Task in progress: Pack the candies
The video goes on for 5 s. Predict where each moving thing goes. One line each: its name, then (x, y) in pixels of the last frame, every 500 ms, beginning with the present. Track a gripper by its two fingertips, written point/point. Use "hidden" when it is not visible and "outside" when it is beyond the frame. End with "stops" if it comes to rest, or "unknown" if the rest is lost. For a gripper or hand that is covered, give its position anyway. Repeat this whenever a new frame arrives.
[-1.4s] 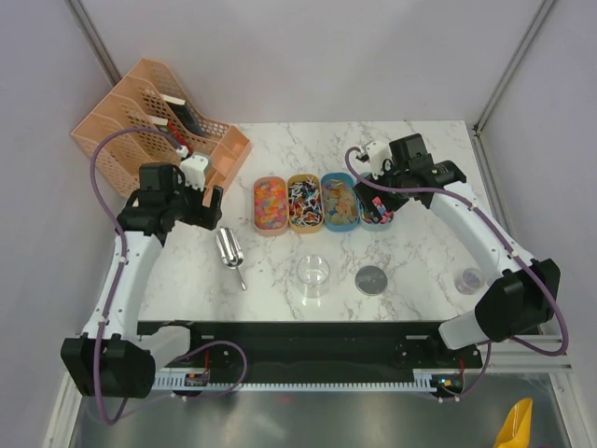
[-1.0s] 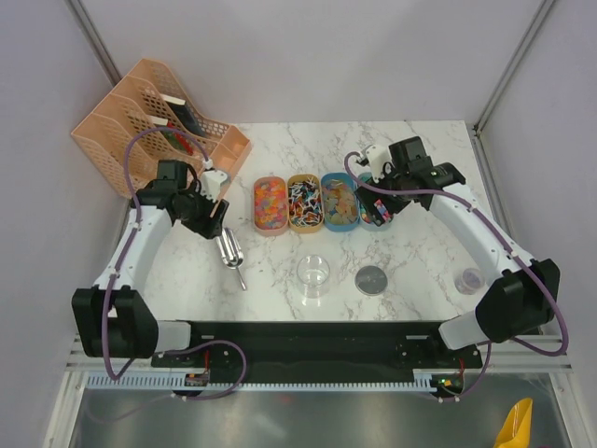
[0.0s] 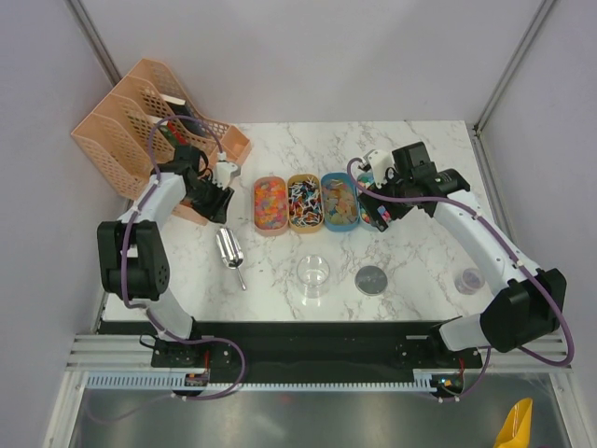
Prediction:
metal scoop: (231, 254) (231, 254) (231, 254) (231, 254) (238, 238) (258, 193) (285, 161) (294, 153) stops
robot's left gripper: (215, 214)/(225, 221) (212, 216)/(222, 224) (216, 229)/(225, 235) (223, 232)/(227, 235) (226, 215)/(226, 215) (258, 164)/(258, 164) (273, 141)/(273, 141) (277, 141)/(277, 141) stops
robot's right gripper: (372, 223)/(395, 202) (379, 222)/(402, 202) (378, 223)/(402, 203) (380, 225)/(403, 205) (379, 226)/(402, 206) (373, 188)/(399, 165) (364, 176)/(392, 150) (322, 186)/(341, 157) (304, 192)/(319, 167) (309, 177)/(323, 158) (309, 176)/(319, 163)

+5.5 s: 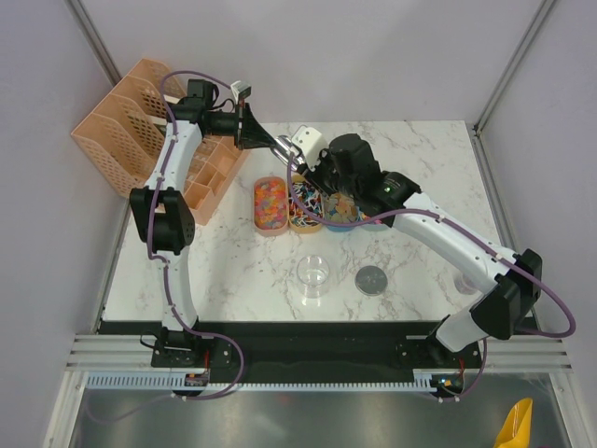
metal scoop: (294, 157) (294, 157) (293, 156) (295, 158) (368, 151) (376, 200) (382, 204) (392, 208) (406, 207) (416, 210) (416, 205)
pink tray of gummy candies: (271, 205) (271, 205) (271, 205) (271, 205) (271, 205) (271, 205) (271, 205) (279, 207) (295, 212) stops
yellow tray of lollipops: (305, 203) (305, 203) (305, 203) (305, 203) (305, 203) (305, 203) (305, 203) (313, 203) (327, 204) stops
blue tray of amber candies: (340, 202) (340, 202) (340, 202) (340, 202) (340, 202) (340, 202) (340, 202) (348, 201) (362, 199) stops
grey-blue tray of colourful star candies: (375, 201) (375, 201) (375, 201) (375, 201) (375, 201) (375, 201) (375, 201) (382, 199) (395, 195) stops
robot's left gripper: (277, 144)/(277, 144) (277, 144)/(277, 144) (277, 144)/(277, 144) (277, 146)/(277, 146) (258, 152)/(264, 152) (242, 203)/(245, 204) (244, 209)/(244, 209) (254, 217)/(254, 217) (272, 223)/(274, 224) (267, 225)/(275, 231) (266, 226)/(274, 232)
robot's right gripper: (310, 175)/(319, 163) (309, 175)/(318, 163) (314, 169)/(315, 167) (314, 171)/(316, 169) (379, 167)/(381, 165) (390, 217)/(393, 215) (394, 210)/(397, 209) (405, 217)/(408, 216) (409, 211)/(412, 210) (421, 216)/(423, 215) (421, 212)/(424, 211)

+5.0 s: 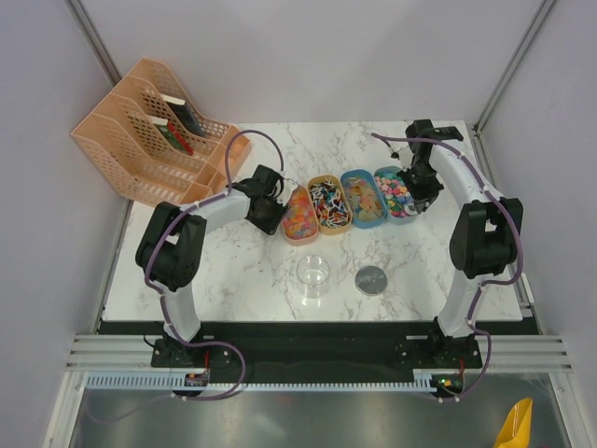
metal scoop: (416, 204) (412, 206) (408, 205) (404, 204) (401, 199) (397, 196) (394, 190) (392, 173) (358, 208) (333, 252) (333, 262)
robot's left gripper: (266, 226)/(274, 232) (266, 226)/(274, 232) (265, 226)/(274, 232) (263, 228)/(272, 235) (259, 234)/(267, 241) (257, 232)/(265, 239) (256, 229)/(264, 236) (249, 220)/(257, 227) (244, 207)/(256, 215) (227, 215)/(247, 226) (220, 211)/(240, 221)
robot's right gripper: (420, 212)/(423, 211) (419, 215)/(422, 214) (411, 214)/(414, 213) (404, 214)/(406, 213) (400, 215)/(402, 214) (398, 214)/(400, 213) (397, 214)/(399, 213) (401, 206)/(404, 205) (388, 231)/(389, 228) (369, 253)/(369, 250) (374, 253)/(373, 250)

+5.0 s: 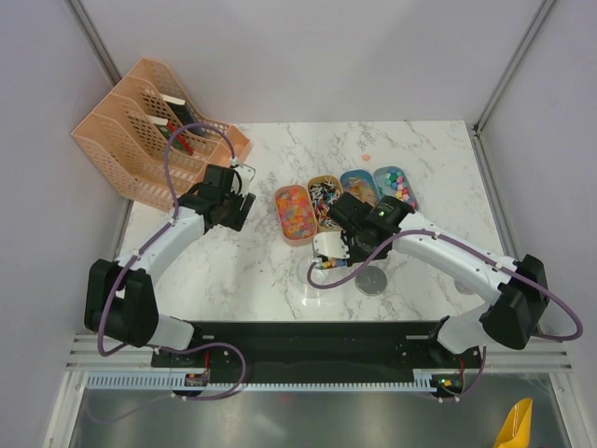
metal scoop: (333, 262) (329, 265) (325, 267) (320, 268) (313, 256) (298, 226) (301, 205) (338, 183) (370, 197) (374, 208) (375, 215)
robot's left gripper: (220, 211)/(240, 221) (220, 210)/(241, 219) (220, 213)/(240, 222) (220, 213)/(241, 221) (257, 226)/(257, 226) (278, 210)/(278, 210) (283, 211)/(283, 211) (280, 194)/(281, 194) (255, 222)/(255, 222) (258, 225)/(258, 225) (259, 225)/(259, 225)
robot's right gripper: (374, 253)/(373, 250) (376, 255)/(375, 252) (371, 251)/(370, 248) (365, 251)/(364, 248) (357, 239)/(356, 235) (348, 226)/(348, 222) (329, 215)/(330, 211) (353, 193)/(354, 190) (405, 216)/(408, 214) (397, 227)/(400, 226) (391, 225)/(394, 224)

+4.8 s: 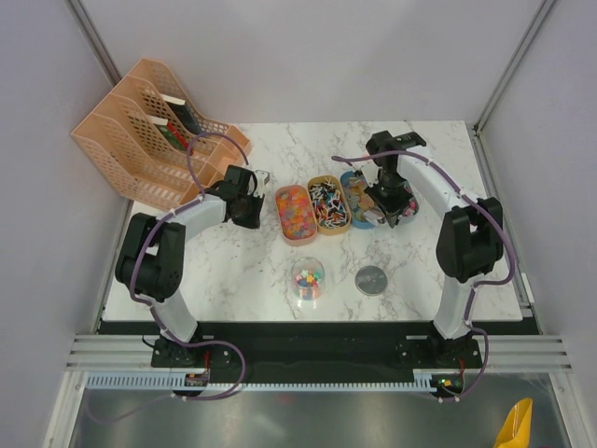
metal scoop: (376, 216) (373, 212) (369, 207) (366, 204) (366, 203) (365, 201) (364, 199) (360, 186) (353, 181) (334, 237) (323, 272)
robot's left gripper: (259, 225)/(259, 225) (259, 225)/(259, 225) (259, 225)/(259, 225) (257, 225)/(257, 225) (258, 228)/(258, 228) (257, 227)/(257, 227) (254, 229)/(254, 229) (254, 222)/(254, 222) (247, 214)/(248, 215) (229, 196)/(243, 202) (222, 206)/(236, 211)
robot's right gripper: (392, 226)/(395, 224) (388, 224)/(390, 222) (382, 219)/(384, 218) (379, 219)/(381, 218) (370, 217)/(372, 216) (367, 219)/(369, 218) (369, 217)/(371, 216) (370, 209)/(372, 208) (383, 201)/(385, 198) (376, 242)/(375, 239) (368, 254)/(367, 251)

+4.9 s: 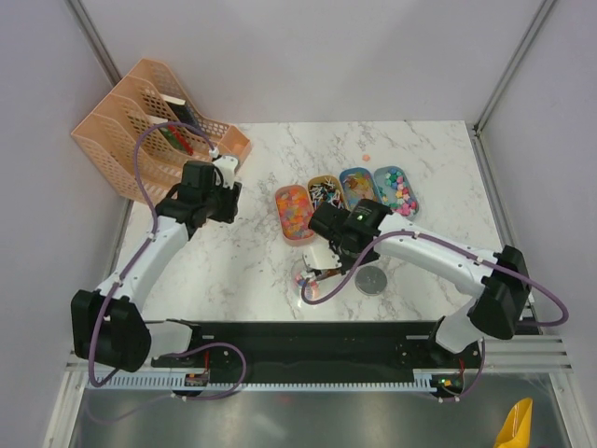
metal scoop: (324, 273) (315, 269) (312, 273) (311, 256) (301, 229) (294, 215) (314, 202) (338, 203) (337, 202) (334, 200) (341, 201)
robot's left gripper: (222, 206)/(236, 211) (220, 206)/(235, 210) (221, 205)/(236, 209) (231, 208)/(242, 212) (269, 219)/(269, 219) (276, 212)/(276, 212) (281, 197)/(281, 197) (274, 193)/(274, 193) (298, 189)/(298, 189) (321, 191)/(321, 191) (333, 199)/(333, 199)
robot's right gripper: (369, 254)/(368, 251) (361, 245)/(360, 242) (362, 244)/(361, 241) (370, 242)/(369, 239) (349, 219)/(349, 216) (336, 212)/(336, 208) (344, 209)/(345, 205) (373, 217)/(375, 214) (364, 215)/(366, 212) (358, 216)/(360, 214) (357, 204)/(359, 202)

